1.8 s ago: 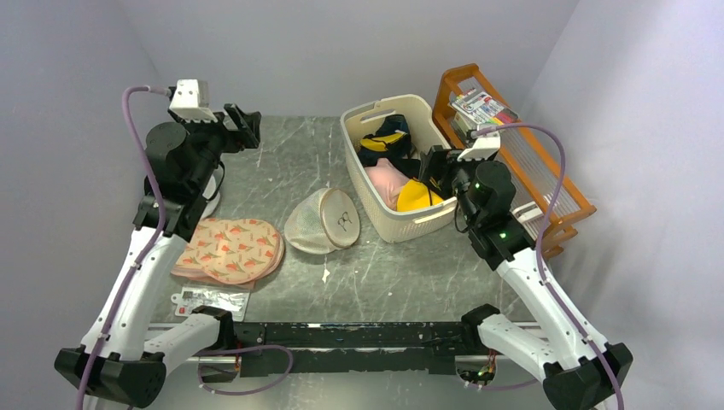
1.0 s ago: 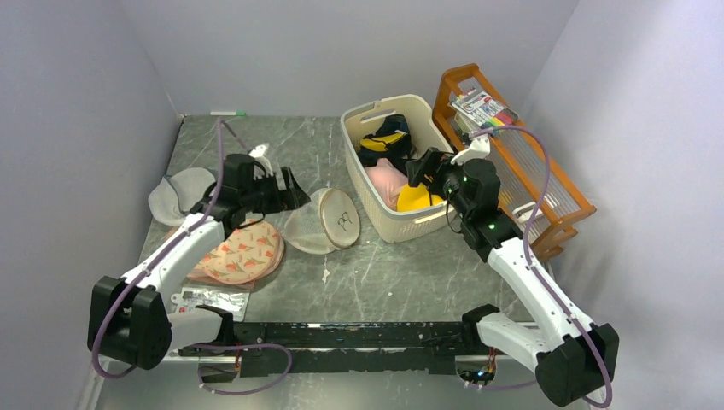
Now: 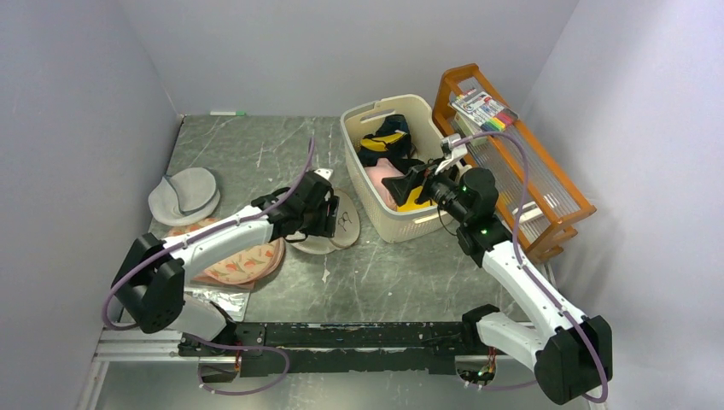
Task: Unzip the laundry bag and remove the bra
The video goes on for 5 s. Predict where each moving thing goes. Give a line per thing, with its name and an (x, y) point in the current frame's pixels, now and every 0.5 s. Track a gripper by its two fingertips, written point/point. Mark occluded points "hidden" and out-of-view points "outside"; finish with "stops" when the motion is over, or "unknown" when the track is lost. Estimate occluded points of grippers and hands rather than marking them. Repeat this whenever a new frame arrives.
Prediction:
beige mesh laundry bag: (322, 221) (322, 218) (319, 205) (322, 202) (326, 199) (330, 195) (332, 195) (334, 194) (335, 195) (334, 195) (328, 196)
robot's left gripper: (315, 226)/(335, 230) (326, 224)/(333, 225) (314, 202)/(314, 202) (313, 208)/(313, 208) (312, 200)/(312, 200) (312, 199)/(312, 199) (310, 200)/(312, 201) (280, 193)/(301, 196) (334, 207)/(354, 224) (321, 200)/(341, 216) (323, 205)/(335, 215)
robot's right gripper: (383, 178)/(409, 168) (385, 181)/(411, 169) (367, 200)/(388, 183) (358, 203)/(375, 189) (358, 197)/(376, 183) (359, 193)/(370, 181) (358, 188)/(359, 187) (354, 190)/(355, 190) (348, 179)/(349, 179) (347, 180)/(348, 180) (339, 186)/(340, 186)

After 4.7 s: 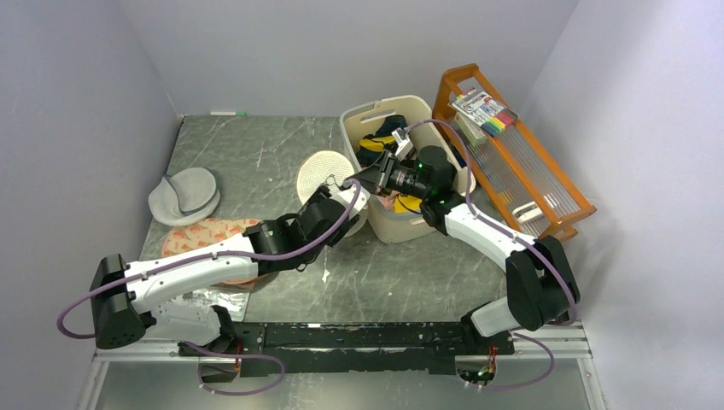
beige mesh laundry bag: (333, 195) (327, 199) (333, 209) (327, 210) (326, 211) (326, 211) (326, 211) (326, 211) (327, 212) (331, 215) (332, 218)
robot's left gripper: (321, 203)/(338, 218) (328, 210)/(331, 212) (321, 210)/(321, 210) (305, 202)/(305, 202) (309, 203)/(309, 203) (309, 203)/(309, 203) (310, 204)/(310, 204) (311, 204)/(311, 204) (311, 204)/(311, 204) (313, 204)/(313, 204) (310, 199)/(326, 213)
robot's right gripper: (345, 181)/(346, 181) (335, 184)/(336, 184) (331, 177)/(340, 176) (344, 187)/(361, 170) (323, 231)/(329, 210) (309, 211)/(315, 196) (310, 202)/(315, 191) (314, 196)/(316, 192) (321, 189)/(322, 188) (337, 179)/(337, 178) (331, 189)/(331, 187)

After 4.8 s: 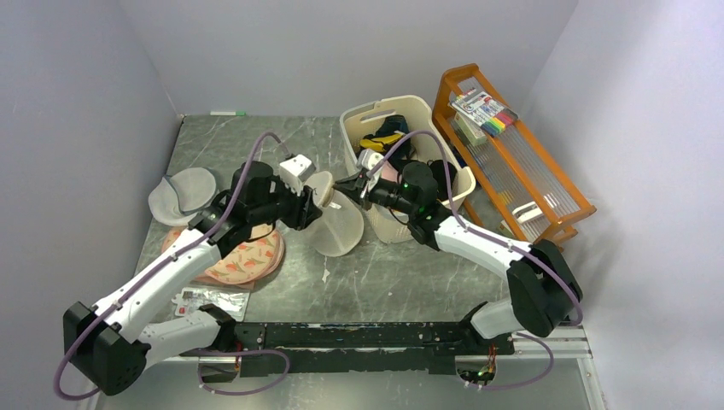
beige mesh laundry bag: (333, 216) (329, 222) (328, 226) (334, 226) (332, 215) (330, 220) (331, 230) (333, 221) (335, 222) (326, 222) (319, 222)
robot's left gripper: (312, 205)/(322, 212) (312, 200)/(325, 210) (315, 203)/(315, 203) (314, 199)/(314, 199) (308, 195)/(324, 208) (310, 198)/(319, 205) (315, 202)/(315, 202) (310, 198)/(310, 198) (302, 194)/(317, 204) (287, 188)/(306, 199) (297, 191)/(317, 204)
robot's right gripper: (334, 185)/(334, 183) (323, 197)/(323, 196) (324, 196)/(325, 195) (348, 179)/(349, 178) (338, 187)/(338, 186) (320, 199)/(320, 198) (324, 196)/(324, 194) (351, 180)/(351, 179) (342, 183)/(342, 182) (330, 191)/(331, 190) (329, 194)/(329, 193)

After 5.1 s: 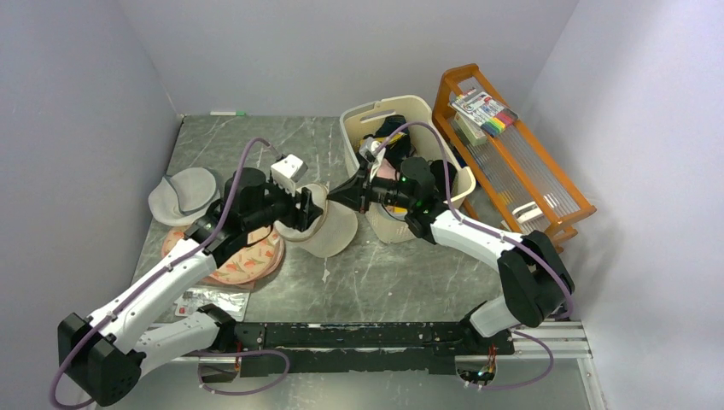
grey bra with black straps: hidden hidden hidden (316, 224) (321, 232) (325, 230) (330, 235) (316, 237) hidden hidden (331, 234)
robot's left gripper: (304, 197)/(322, 210) (305, 196)/(323, 209) (312, 201)/(318, 206) (309, 199)/(309, 199) (293, 193)/(293, 193) (306, 197)/(322, 210) (311, 201)/(329, 220) (307, 196)/(326, 212) (310, 200)/(314, 203) (298, 196)/(298, 196) (302, 190)/(305, 191)

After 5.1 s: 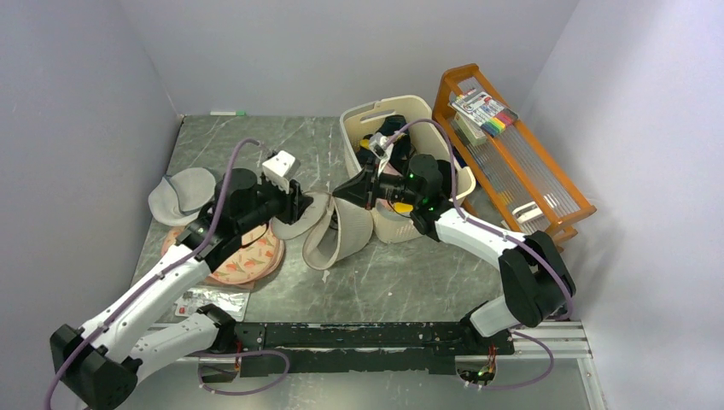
beige mesh laundry bag: (326, 228) (330, 231) (323, 231) (322, 230) (319, 227) (304, 218) (300, 217) (300, 217) (303, 217) (307, 219) (310, 221)
grey bra with black straps: (331, 234) hidden hidden (323, 237) (320, 235) (309, 227) (307, 227) (310, 224) (316, 224) (322, 225) (325, 225)
robot's left gripper: (303, 192)/(312, 198) (305, 197)/(318, 207) (302, 196)/(302, 196) (300, 199)/(300, 199) (297, 190)/(297, 190) (288, 179)/(288, 179) (283, 178)/(283, 178) (277, 176)/(277, 176) (260, 183)/(260, 183) (220, 184)/(252, 185) (256, 197)/(289, 199)
robot's right gripper: (333, 192)/(333, 191) (328, 198)/(329, 197) (328, 195)/(329, 194) (330, 191)/(331, 190) (333, 188)/(337, 183) (316, 209)/(331, 190) (313, 217)/(331, 208) (336, 221)/(337, 220) (343, 212)/(344, 211) stops

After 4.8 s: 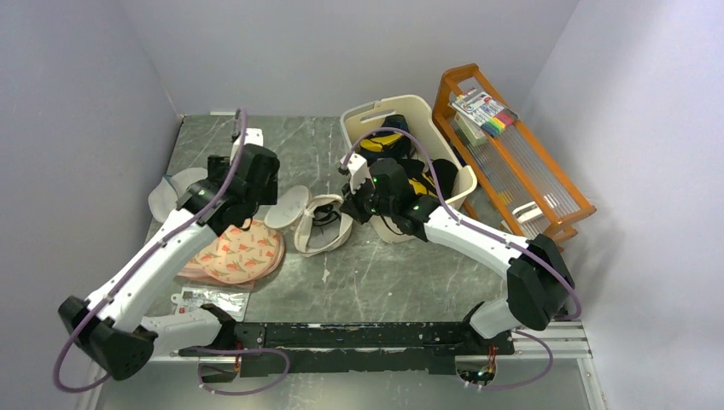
grey bra with black straps: (325, 225) (325, 225) (325, 225) (324, 226) (326, 228) (327, 229) (326, 229) (326, 229) (326, 226) (325, 220) (330, 209)
robot's left gripper: (226, 187)/(262, 188) (278, 224)/(304, 226) (296, 227)/(317, 228) (303, 216)/(303, 216) stops
robot's right gripper: (340, 208)/(341, 207) (340, 210)/(340, 209) (339, 211)/(340, 210) (340, 212)/(340, 211) (337, 205)/(345, 197) (322, 209)/(330, 195) (324, 219)/(331, 207) (327, 216)/(331, 210) (323, 200)/(323, 199) (321, 180)/(322, 179) (322, 147)/(323, 146)

